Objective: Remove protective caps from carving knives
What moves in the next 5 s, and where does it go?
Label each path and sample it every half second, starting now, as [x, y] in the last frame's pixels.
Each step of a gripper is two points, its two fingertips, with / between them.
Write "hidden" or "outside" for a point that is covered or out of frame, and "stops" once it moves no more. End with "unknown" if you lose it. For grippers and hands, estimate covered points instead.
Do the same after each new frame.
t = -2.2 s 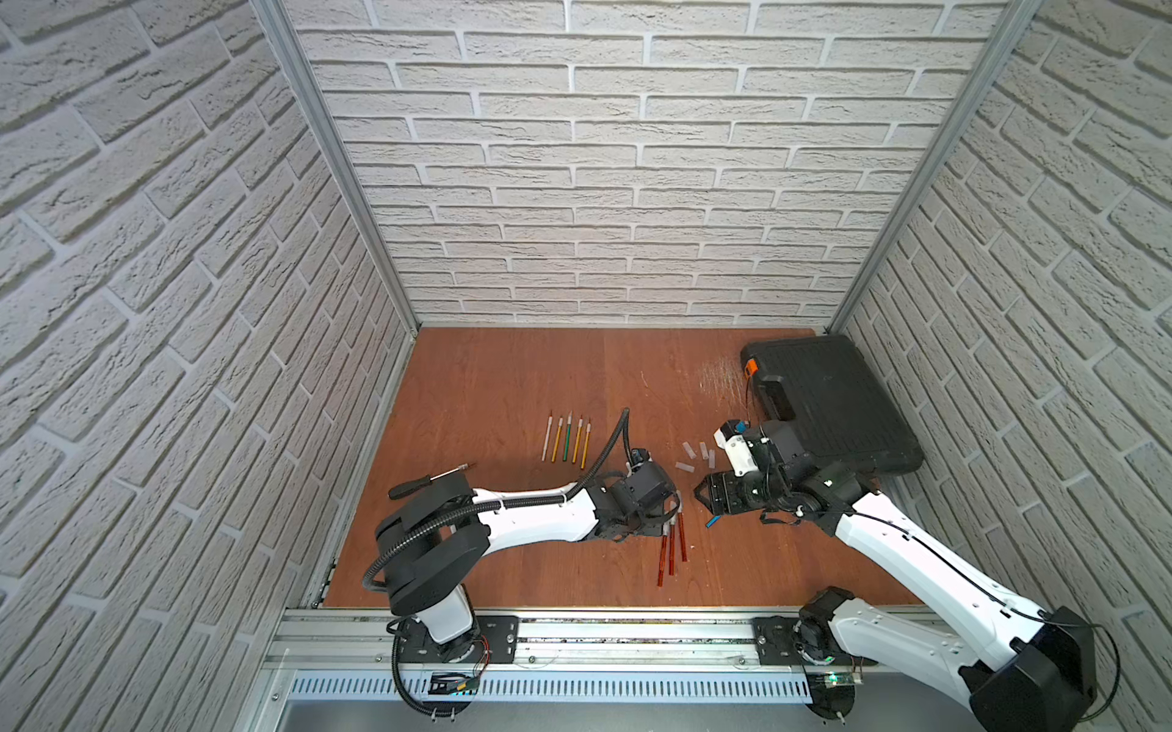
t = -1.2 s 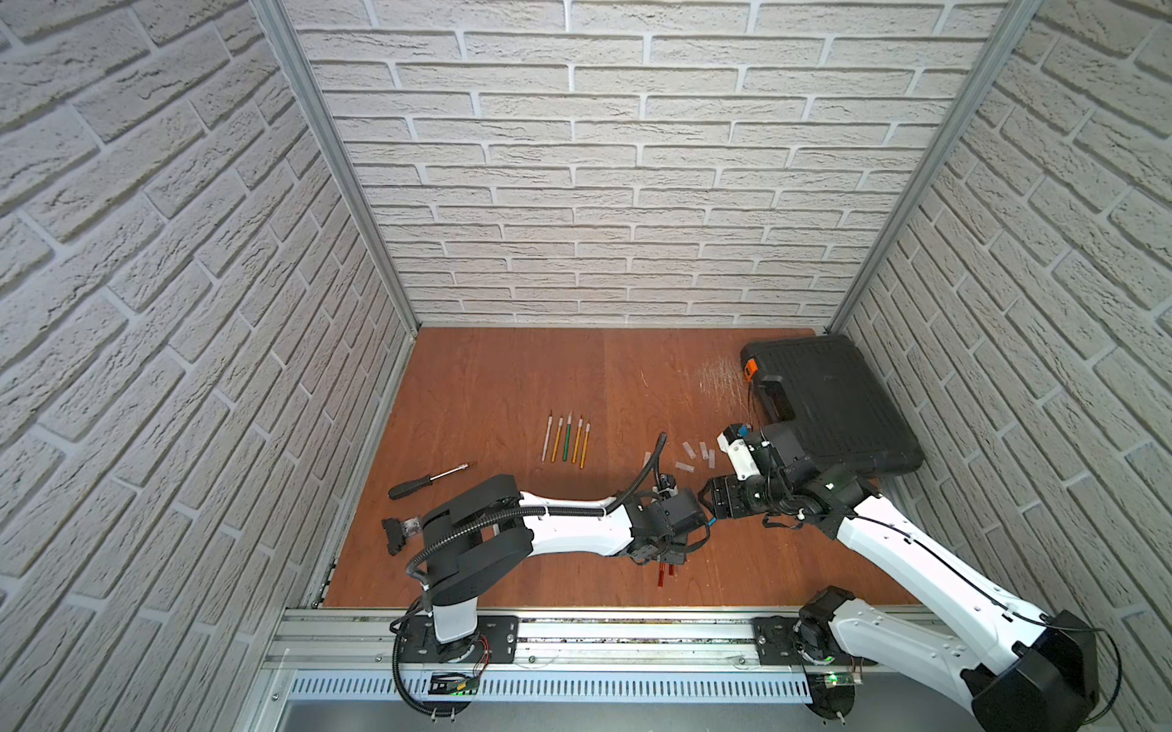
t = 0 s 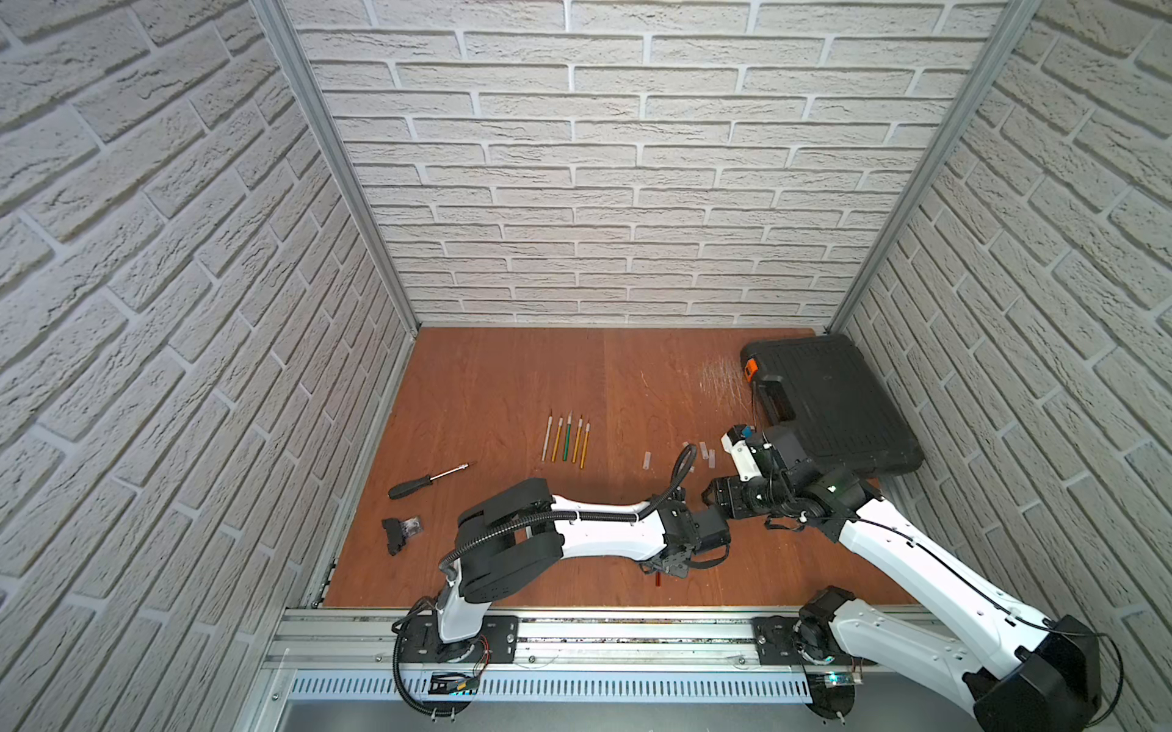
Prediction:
red carving knife: [661, 553] [656, 547] [650, 537] [676, 528] [683, 523] [684, 520] [683, 520] [683, 518] [681, 512] [679, 508] [676, 504]
clear protective cap: hidden hidden hidden [683, 500] [687, 494] [686, 491] [683, 490] [685, 489] [681, 481] stops
robot's left gripper: [655, 554]/[663, 557] [648, 550]/[652, 552] [645, 538]/[649, 539] [675, 529]/[678, 530] [685, 524]/[688, 525] [681, 521]/[685, 522] [682, 521]/[685, 522] [682, 520]/[686, 521] [681, 515]/[684, 516] [679, 507]/[683, 507] [677, 505]/[680, 505]
robot's right gripper: [703, 498]/[734, 493] [702, 497]/[732, 497] [681, 487]/[706, 491] [667, 476]/[689, 482] [667, 477]/[679, 480] [668, 478]/[678, 481] [671, 478]/[677, 480] [675, 479]/[678, 479] [673, 469]/[676, 470] [674, 461]/[677, 461] [674, 460]/[677, 461]

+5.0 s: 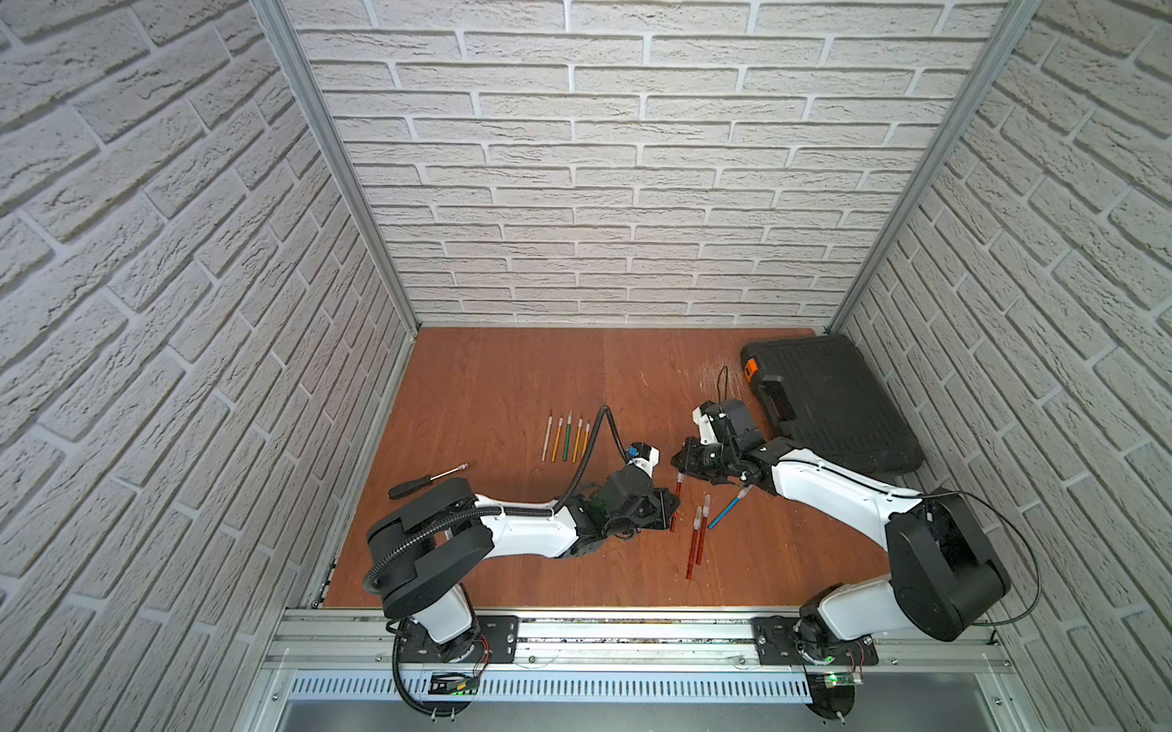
red carving knife: [676, 503] [680, 513] [675, 519] [655, 507] [628, 496] [611, 477] [593, 457] [595, 451] stops
clear protective cap: [679, 476] hidden hidden [668, 458] [652, 452] stops
robot's left gripper: [677, 505]/[680, 505] [679, 510]/[682, 511] [678, 524]/[681, 524] [656, 510]/[659, 510] [622, 496]/[626, 496] [596, 481]/[599, 480] [591, 456]/[595, 457] [597, 451]/[601, 451] stops
robot's right gripper: [674, 460]/[677, 461] [679, 444]/[682, 446] [688, 419]/[692, 421] [688, 435]/[694, 436] [692, 434]/[700, 436] [695, 449]/[710, 450] [697, 470]/[718, 470] [691, 474]/[725, 474] stops

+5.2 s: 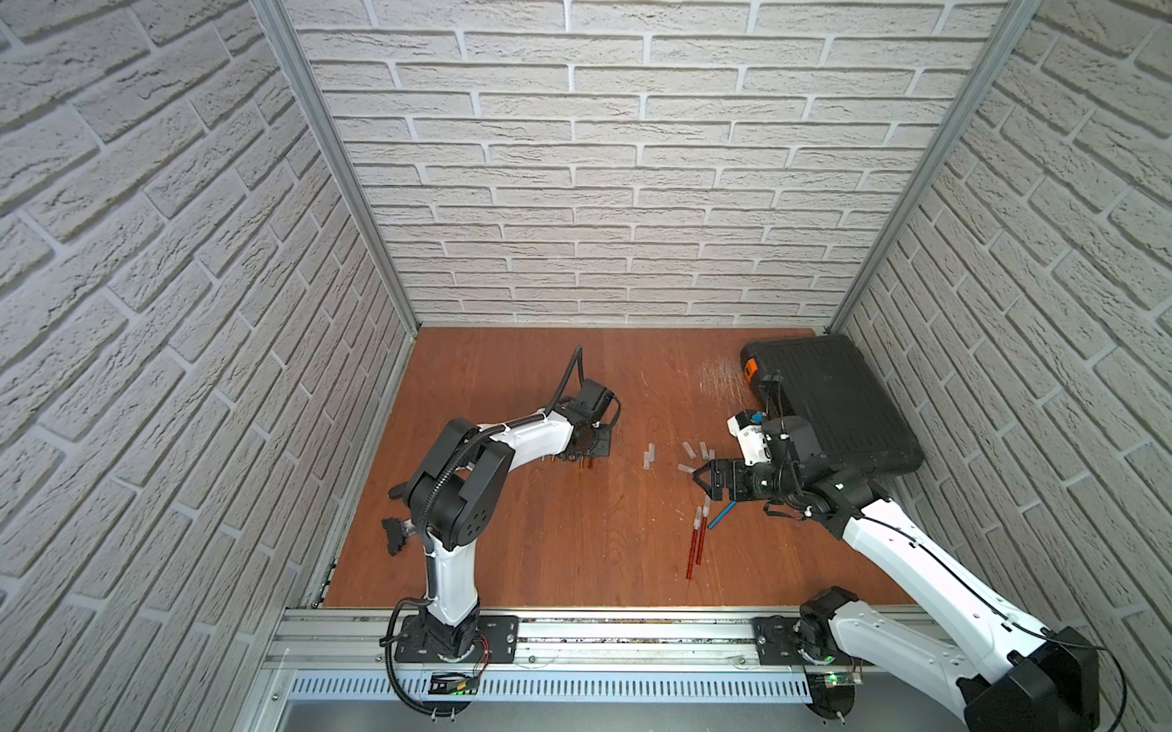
robot's left gripper: [593, 444]/[596, 445] [592, 446]/[597, 446] [591, 446]/[597, 447] [593, 443]/[601, 443] [638, 475]/[646, 477] [663, 509]/[672, 512] [680, 524]/[691, 527] [689, 535]/[701, 540] [689, 541]/[700, 546] [680, 541]/[689, 545] [668, 538]/[674, 541]
robot's right gripper: [694, 477]/[732, 475] [695, 477]/[733, 475] [696, 477]/[733, 476] [697, 478]/[735, 476] [707, 486]/[746, 482] [717, 494]/[758, 489] stops

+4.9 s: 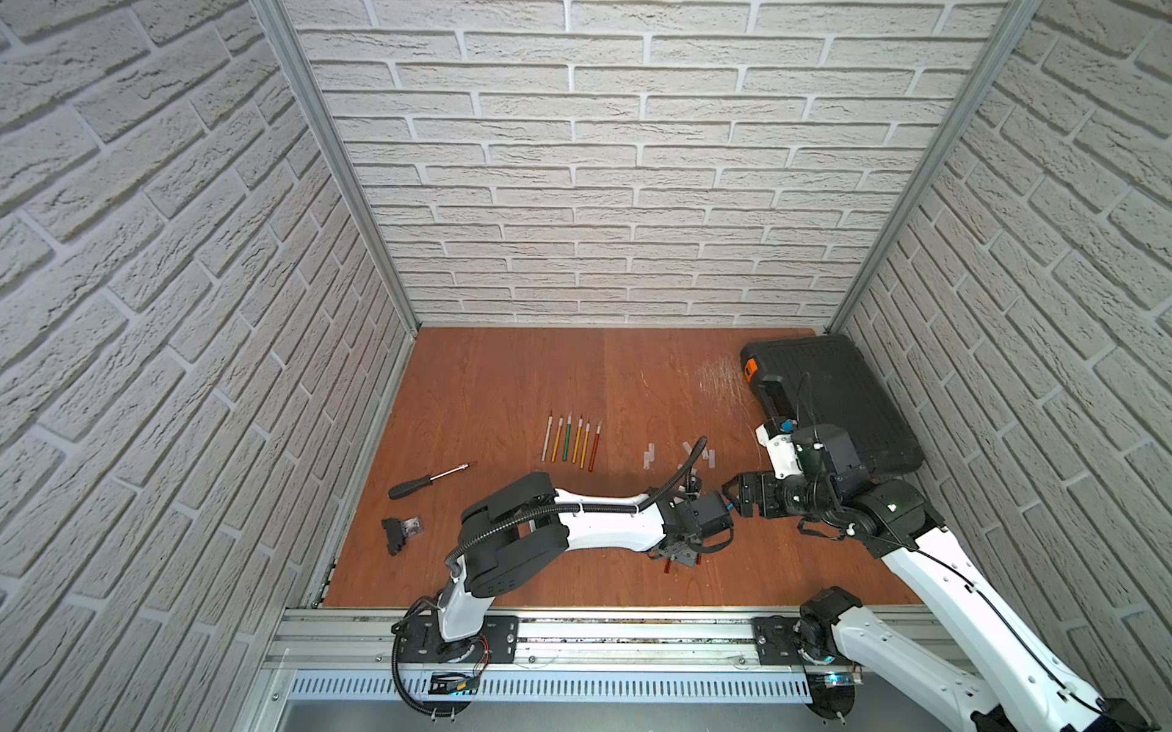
red carving knife: [679, 540] [672, 537] [663, 531] [655, 526] [655, 521] [663, 517] [670, 517] [675, 515] stops
robot's left gripper: [670, 539]/[677, 542] [663, 537]/[668, 540] [656, 532]/[661, 533] [651, 527]/[655, 528] [654, 524]/[657, 525] [663, 519]/[666, 520] [672, 515]/[675, 516] [677, 512]/[680, 512] stops
robot's right gripper: [724, 490]/[766, 486] [726, 488]/[768, 485] [728, 486]/[768, 485] [715, 482]/[749, 487] [705, 482]/[734, 489] [684, 483]/[708, 491] [662, 482]/[680, 488] [661, 476]/[671, 480] stops

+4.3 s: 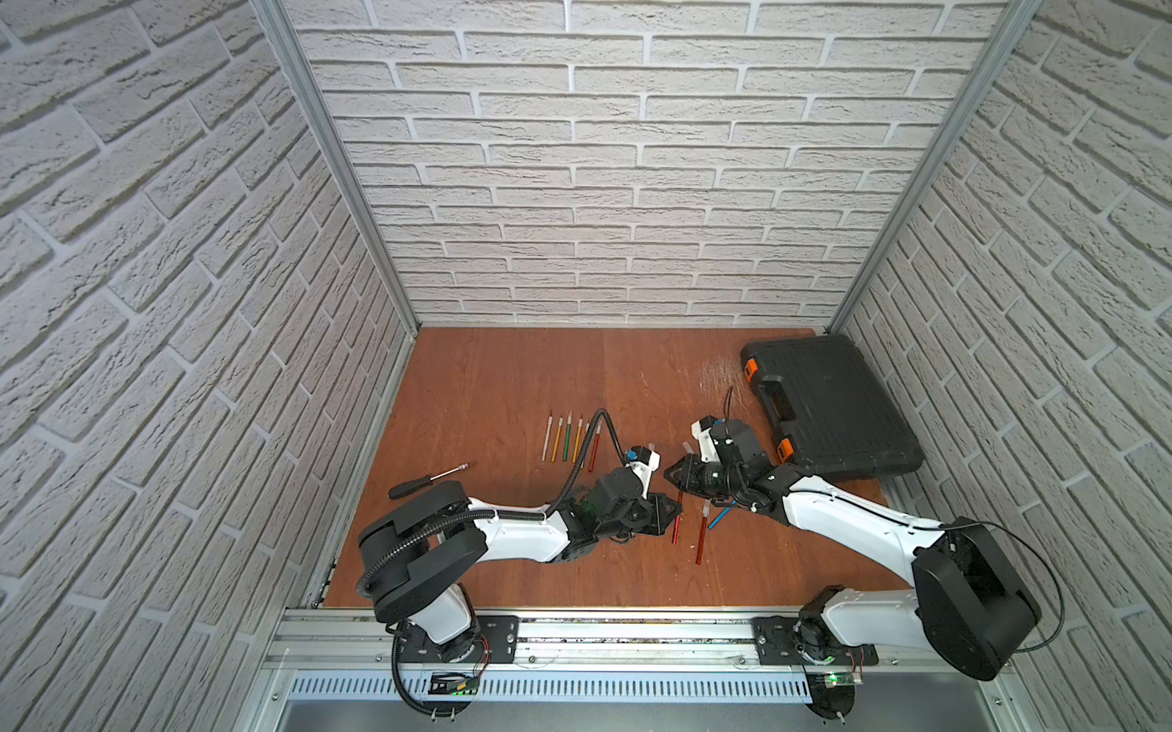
red carving knife: [678, 512] [680, 512] [682, 512] [683, 512] [683, 512] [684, 511] [668, 515] [641, 506] [624, 503] stops
robot's left gripper: [679, 509]/[682, 509] [680, 508]/[683, 508] [682, 508]/[685, 508] [682, 507]/[685, 507] [683, 508]/[685, 508] [685, 510]/[687, 510] [670, 513]/[673, 513] [640, 499]/[643, 499] [622, 503]/[625, 503] stops
robot's right gripper: [664, 475]/[672, 477] [666, 473]/[673, 475] [667, 472]/[674, 474] [670, 470]/[675, 471] [672, 470]/[677, 471] [674, 456]/[679, 457] [678, 441]/[683, 442] [679, 462]/[684, 462] [669, 468]/[674, 468] stops

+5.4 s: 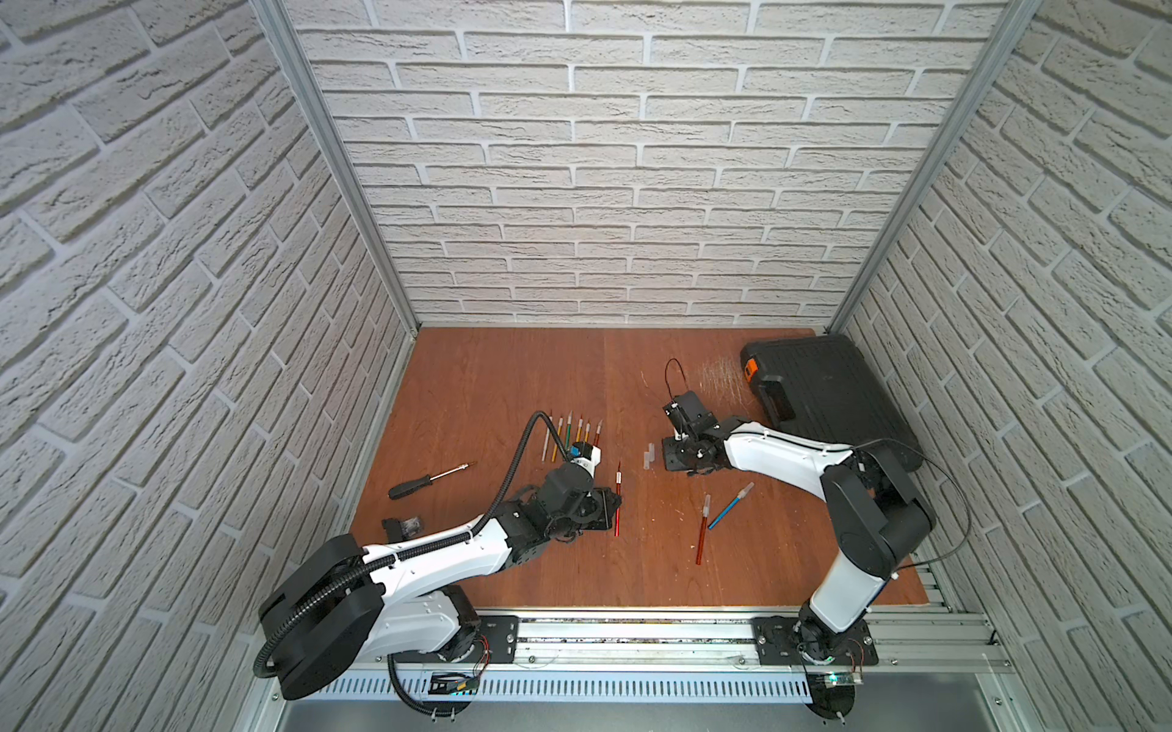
red carving knife: [617, 500] [611, 485] [606, 470] [606, 459] [605, 456] stops
robot's left gripper: [616, 500]/[619, 499] [605, 484]/[609, 483] [606, 469]/[610, 469] [606, 457]/[610, 457] [605, 450]/[609, 450] [603, 448]/[607, 448] [602, 447]/[605, 448] [601, 446]/[607, 447] [600, 447]/[609, 448] [627, 467]/[639, 469] [675, 509]/[691, 514]
robot's right gripper: [669, 457]/[679, 456] [678, 456]/[698, 453] [677, 465]/[715, 456] [684, 472]/[723, 464] [694, 476]/[735, 467] [701, 479]/[741, 470] [701, 480]/[741, 471] [701, 481]/[742, 472] [702, 483]/[743, 473] [713, 490]/[757, 480] [740, 513]/[785, 497]

